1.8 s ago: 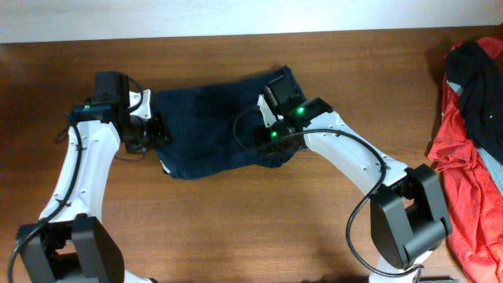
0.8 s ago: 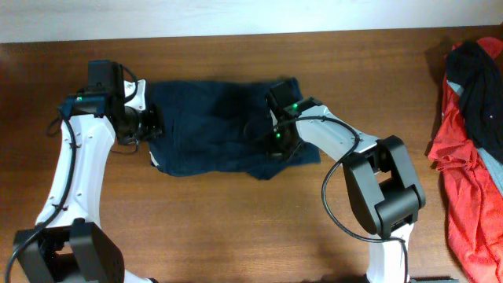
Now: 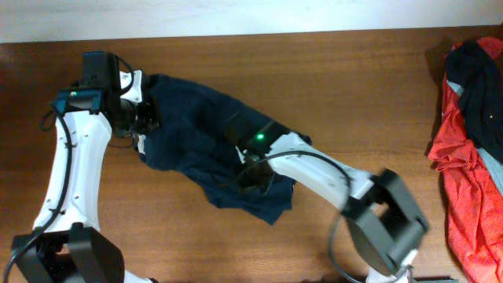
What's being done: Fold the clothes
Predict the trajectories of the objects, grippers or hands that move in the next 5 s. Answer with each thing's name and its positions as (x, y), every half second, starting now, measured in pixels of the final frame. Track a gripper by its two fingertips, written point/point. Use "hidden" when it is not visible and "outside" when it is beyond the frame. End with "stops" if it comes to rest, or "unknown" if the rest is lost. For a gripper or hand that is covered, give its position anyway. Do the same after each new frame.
navy blue shorts: (219, 148) (221, 146) (224, 144) (228, 142) (241, 142) (253, 143) (262, 143) (270, 143) (277, 144) stops
robot's left gripper: (158, 119)/(159, 119) (157, 124)/(159, 124) (168, 130)/(169, 130) (189, 111)/(191, 111) (195, 111)/(196, 111) (216, 115)/(217, 115) (229, 112)/(230, 113) (235, 113)/(236, 113) (258, 107)/(259, 107) (283, 133)/(284, 134) (285, 135)/(286, 135)
robot's right gripper: (248, 182)/(249, 182) (228, 139)/(228, 139) (227, 129)/(227, 129) (217, 140)/(217, 140) (253, 125)/(254, 125) (309, 121)/(309, 122) (338, 134)/(338, 134) (327, 155)/(327, 155) (313, 153)/(313, 153) (314, 158)/(314, 158) (351, 155)/(351, 155)

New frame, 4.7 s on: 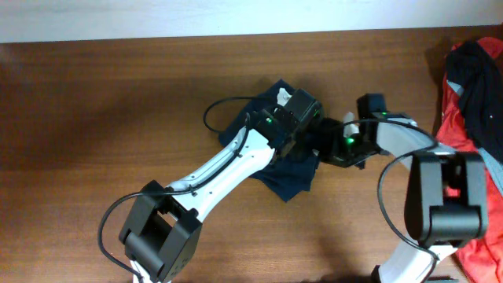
navy blue shorts: (277, 140) (279, 141) (281, 142) (283, 145) (281, 145) (281, 145) (277, 156) (276, 157) (278, 158) (285, 161) (288, 162)
robot's left gripper: (284, 134)/(285, 134) (283, 136)/(294, 139) (297, 147)/(313, 152) (254, 106)/(261, 107) (260, 140)/(260, 140) (264, 142)/(264, 142) (255, 165)/(255, 165) (251, 152)/(251, 152) (227, 126)/(241, 128) (244, 148)/(259, 150) (230, 146)/(246, 140)
robot's right gripper: (325, 161)/(326, 161) (353, 155)/(353, 155) (354, 155)/(354, 155) (350, 140)/(350, 140) (291, 157)/(291, 157) (297, 169)/(298, 169) (303, 136)/(303, 136) (301, 133)/(301, 133) (305, 144)/(305, 144) stops

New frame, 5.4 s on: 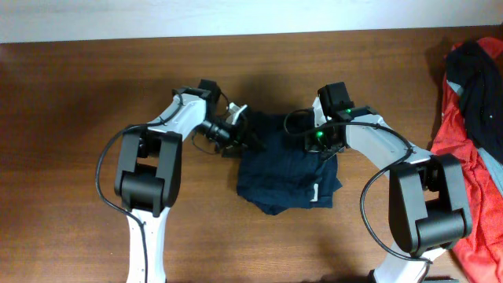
navy blue shorts: (288, 163) (305, 167) (303, 165) (305, 160) (307, 155) (275, 135) (218, 106) (149, 124) (105, 139) (100, 143) (97, 144)
robot's left gripper: (252, 156)/(268, 150) (266, 168)/(279, 163) (265, 162)/(278, 155) (250, 152)/(265, 145) (271, 155)/(287, 151) (271, 154)/(272, 154) (194, 110)/(195, 109) (111, 136)/(113, 135) (89, 171)/(93, 165) (66, 197)/(85, 163) (60, 101)/(100, 97)
robot's right gripper: (307, 146)/(307, 146) (307, 146)/(307, 146) (306, 145)/(307, 145) (301, 130)/(301, 130) (293, 131)/(293, 131) (296, 141)/(297, 141) (312, 119)/(312, 119) (314, 124)/(314, 125) (315, 127)/(315, 127) (315, 130)/(315, 130) (322, 118)/(329, 118)

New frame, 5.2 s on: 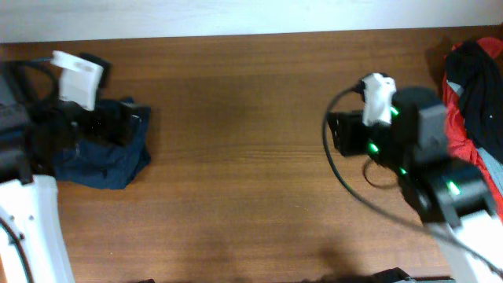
robot's left gripper: (101, 92)/(142, 108) (111, 105)/(160, 130) (113, 106)/(162, 130) (113, 106)/(162, 130) (113, 107)/(162, 130) (113, 107)/(162, 130) (113, 107)/(162, 130) (113, 107)/(162, 130) (115, 115)/(163, 138) (115, 120)/(168, 145) (143, 168)/(185, 188)
robot's right gripper: (329, 117)/(347, 115) (337, 142)/(382, 131) (335, 145)/(379, 134) (377, 160)/(431, 156) (386, 182)/(434, 189) (361, 186)/(402, 190) (357, 183)/(396, 187) stops

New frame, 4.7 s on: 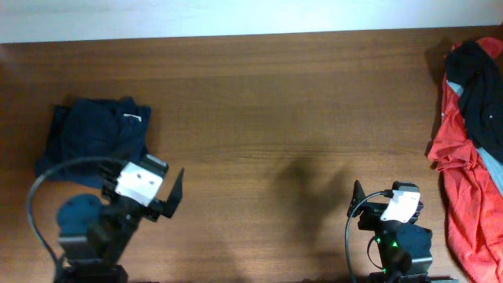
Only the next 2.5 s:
robot's left gripper: (133, 145)/(179, 167) (145, 172)/(187, 191) (151, 175)/(191, 192) stops

